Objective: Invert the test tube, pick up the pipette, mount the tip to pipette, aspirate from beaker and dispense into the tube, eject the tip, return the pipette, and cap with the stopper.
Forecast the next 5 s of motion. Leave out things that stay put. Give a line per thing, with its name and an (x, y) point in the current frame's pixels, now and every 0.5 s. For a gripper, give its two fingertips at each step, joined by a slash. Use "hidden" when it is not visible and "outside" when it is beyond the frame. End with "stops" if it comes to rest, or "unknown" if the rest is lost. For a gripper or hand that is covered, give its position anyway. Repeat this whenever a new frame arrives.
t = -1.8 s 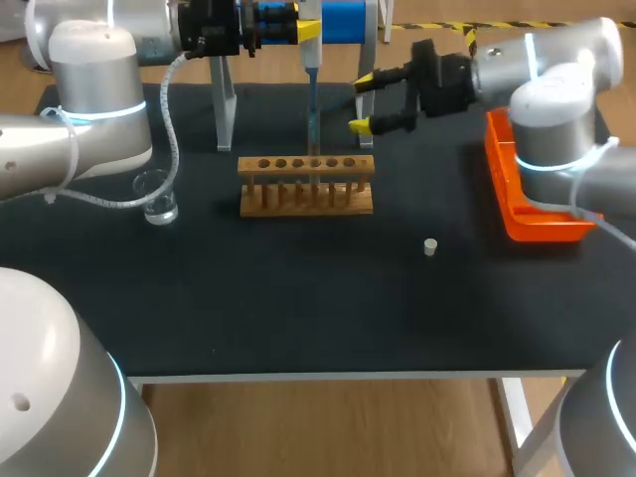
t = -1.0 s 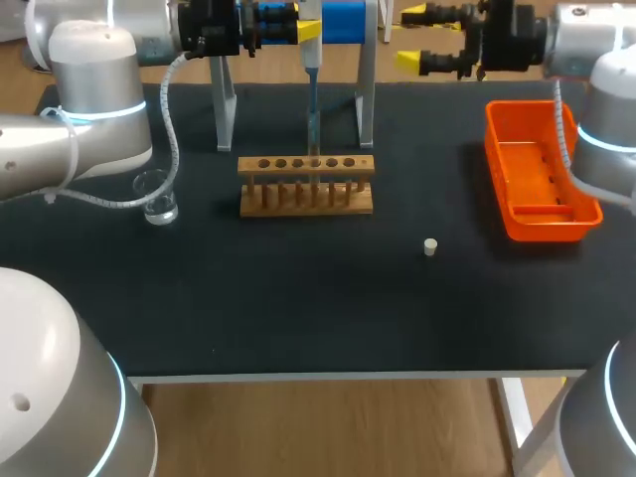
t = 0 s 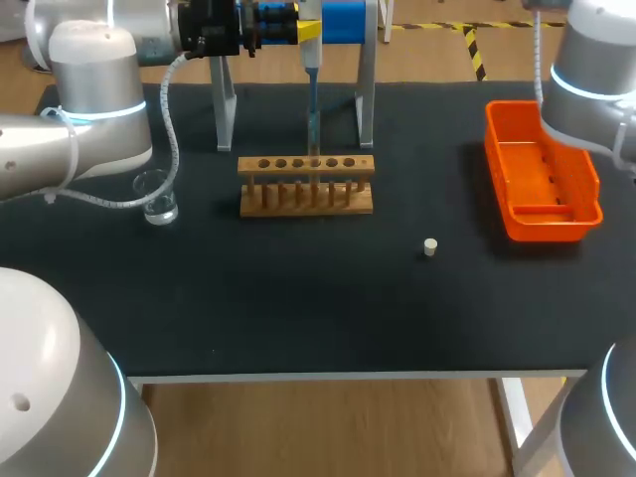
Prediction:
robot's right gripper: outside outside outside outside outside outside outside outside outside outside (379, 46)/(377, 4)

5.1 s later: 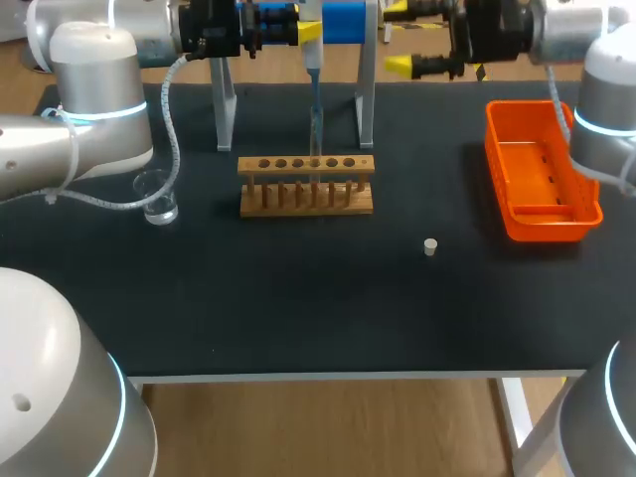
robot's right gripper: (381, 62)/(378, 19) (365, 118)/(359, 79) (341, 133)/(335, 97) (326, 139)/(322, 104) (313, 142)/(311, 108) (303, 149)/(304, 115) (300, 157)/(301, 122) stops

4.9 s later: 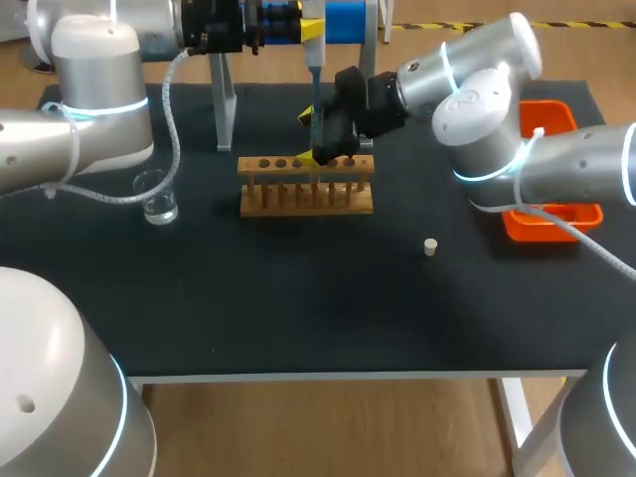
white and blue pipette: (315, 46) (316, 40) (317, 34) (318, 28) (320, 21) (323, 14) (325, 6) (313, 44) (304, 92) (324, 125) (331, 123)
robot's left gripper: (323, 14)/(325, 21) (324, 6)/(326, 15) (326, 1)/(328, 9) outside/(330, 3) outside outside outside outside/(315, 0) (316, 62)/(321, 73) (333, 91)/(339, 102) (340, 89)/(346, 101)

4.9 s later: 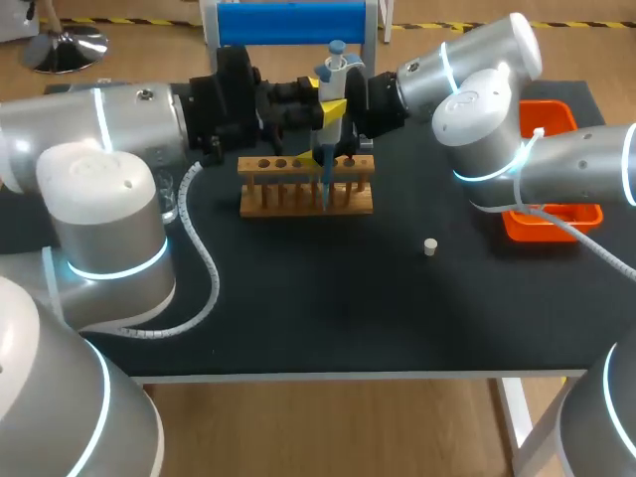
robot's right gripper: (296, 160)/(297, 124) (296, 160)/(297, 124) (306, 156)/(308, 121) (346, 157)/(346, 118) (383, 153)/(380, 114) (394, 158)/(384, 115) (372, 157)/(362, 115) (345, 149)/(337, 106) (327, 138)/(323, 98) (314, 133)/(311, 102) (306, 130)/(303, 104)

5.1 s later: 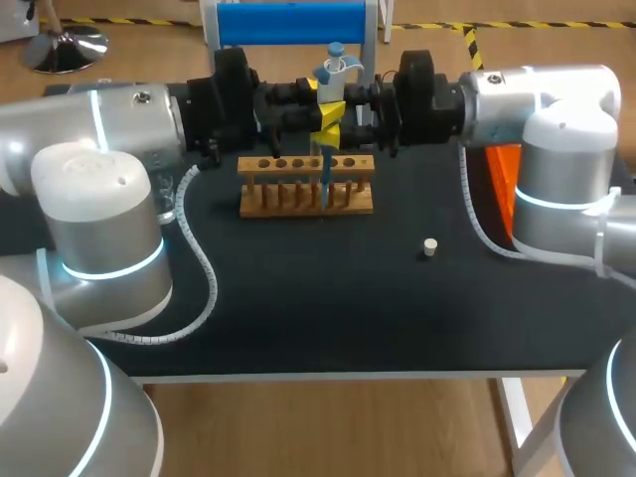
white and blue pipette: (329, 125) (329, 125) (329, 125) (334, 126) (339, 126) (364, 120) (389, 113) (417, 105) (460, 87) (520, 73) (572, 70)
robot's left gripper: (338, 91)/(344, 103) (338, 91)/(344, 103) (338, 91)/(344, 103) (339, 91)/(345, 103) (332, 76)/(351, 117) stops
robot's right gripper: (306, 130)/(303, 104) (304, 129)/(302, 108) (304, 127)/(303, 113) (306, 127)/(304, 115) (314, 129)/(312, 116) (348, 125)/(344, 113) (388, 114)/(382, 102) (390, 114)/(383, 102) (429, 96)/(422, 86) (505, 76)/(497, 66) (557, 76)/(550, 66)

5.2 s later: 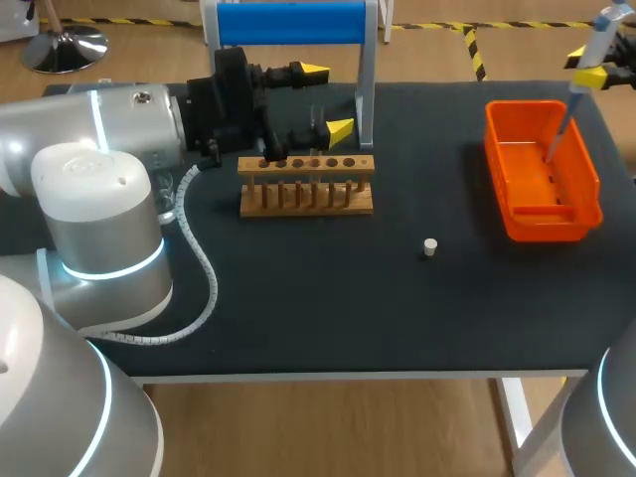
white and blue pipette: (587, 72) (600, 75) stops
robot's left gripper: (331, 75)/(352, 119) (331, 75)/(352, 119) (331, 75)/(352, 119) (331, 75)/(352, 119) (331, 74)/(352, 119) (373, 47)/(397, 87) (447, 4)/(476, 42) outside/(541, 26) (536, 2)/(544, 11) (547, 7)/(547, 7) (588, 4)/(588, 4)
robot's right gripper: (570, 75)/(563, 64) (586, 79)/(579, 68) stops

